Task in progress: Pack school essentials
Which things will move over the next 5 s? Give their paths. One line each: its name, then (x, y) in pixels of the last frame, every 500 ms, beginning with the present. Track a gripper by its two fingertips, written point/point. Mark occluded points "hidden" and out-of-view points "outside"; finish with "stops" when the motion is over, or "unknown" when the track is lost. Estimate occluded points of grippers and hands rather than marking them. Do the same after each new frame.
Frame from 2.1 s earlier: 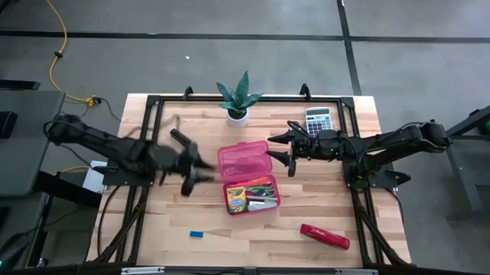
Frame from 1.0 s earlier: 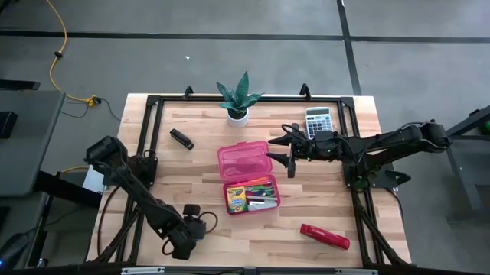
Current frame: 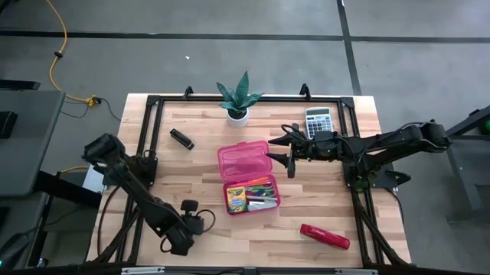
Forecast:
blue eraser: hidden (208, 173) (207, 151) (214, 159) (228, 174) (239, 180) (241, 182) (242, 181) (242, 180) (243, 180) (245, 176)
robot's left gripper: (196, 228)/(195, 231) (208, 176)/(208, 179) (208, 153)/(207, 156) (208, 151)/(208, 154) (227, 174)/(226, 176) (240, 180)/(240, 181) (241, 181)/(240, 182) (242, 178)/(241, 179) (242, 179)/(241, 180) (242, 179)/(242, 179) (244, 172)/(243, 174)
robot's right gripper: (266, 154)/(268, 143) (266, 153)/(268, 142) (266, 152)/(268, 141) (266, 151)/(268, 140) (258, 160)/(259, 148) (245, 178)/(243, 165) (248, 179)/(246, 170) (249, 185)/(246, 176) (247, 184)/(245, 175) (245, 179)/(244, 177) (245, 178)/(245, 177)

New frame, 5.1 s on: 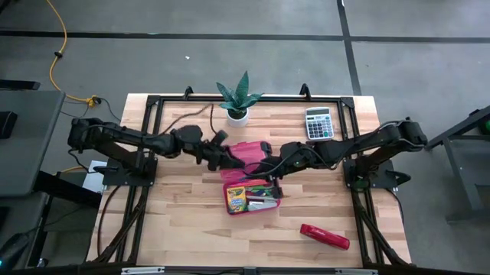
blue eraser: (245, 176) (269, 167) (267, 174) (265, 182) (262, 190) (257, 190) (258, 189) (262, 187) stops
robot's left gripper: (245, 166)/(244, 168) (216, 116)/(216, 123) (200, 126)/(203, 133) (201, 128)/(204, 136) (201, 127)/(204, 135) (201, 127)/(204, 135) (201, 127)/(204, 135) (201, 127)/(204, 135) (202, 130)/(205, 137) (204, 147)/(207, 152) (195, 166)/(195, 166)
robot's right gripper: (248, 177)/(248, 177) (274, 167)/(274, 167) (270, 166)/(270, 166) (270, 168)/(270, 168) (265, 188)/(265, 188) (260, 190)/(260, 190) (258, 188)/(260, 186) (260, 174)/(264, 171) (281, 167)/(282, 165) (290, 195)/(290, 195) (285, 210)/(285, 210)

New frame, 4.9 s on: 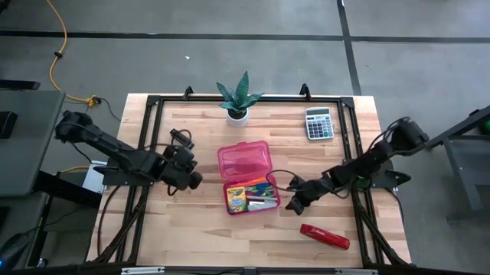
robot's left gripper: (197, 162)/(197, 162) (201, 172)/(201, 172) (204, 166)/(204, 166) (207, 163)/(207, 163) (210, 162)/(210, 162) (210, 161)/(210, 161) (210, 161)/(210, 161) (215, 148)/(215, 148) (219, 150)/(219, 150) (227, 151)/(227, 151) (231, 155)/(231, 155)
robot's right gripper: (286, 208)/(286, 208) (279, 212)/(279, 212) (284, 200)/(284, 200) (278, 200)/(278, 200) (276, 198)/(276, 198) (280, 199)/(280, 199) (274, 201)/(274, 201) stops

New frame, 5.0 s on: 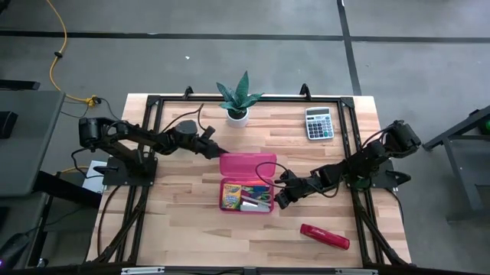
pink pencil box: (247, 183) (247, 189) (247, 192) (247, 193) (248, 192) (249, 190) (252, 187) stops
robot's left gripper: (231, 155)/(231, 155) (229, 163)/(229, 163) (226, 181)/(226, 181) (225, 196)/(225, 196) (227, 194)/(227, 194) (228, 192)/(228, 192) (228, 174)/(228, 174) (217, 132)/(217, 132) (210, 126)/(210, 126) (209, 143)/(209, 143) (196, 137)/(196, 137)
robot's right gripper: (274, 200)/(274, 200) (274, 199)/(274, 199) (286, 197)/(286, 197) (279, 185)/(279, 185) (268, 184)/(268, 184) (257, 201)/(257, 201) (261, 194)/(261, 194) (264, 162)/(264, 162) (271, 152)/(271, 152) (279, 150)/(279, 150) (287, 149)/(287, 149)

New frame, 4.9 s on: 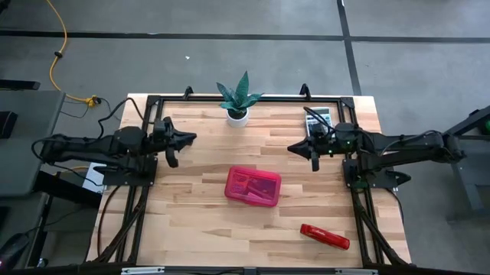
robot's left gripper: (197, 136)/(197, 136) (191, 142)/(191, 142) (193, 147)/(193, 147) (194, 157)/(194, 157) stops
robot's right gripper: (287, 149)/(287, 149) (287, 147)/(287, 147) (287, 148)/(287, 148) (303, 162)/(303, 162) (315, 158)/(315, 158) (313, 153)/(313, 153) (307, 156)/(307, 156) stops

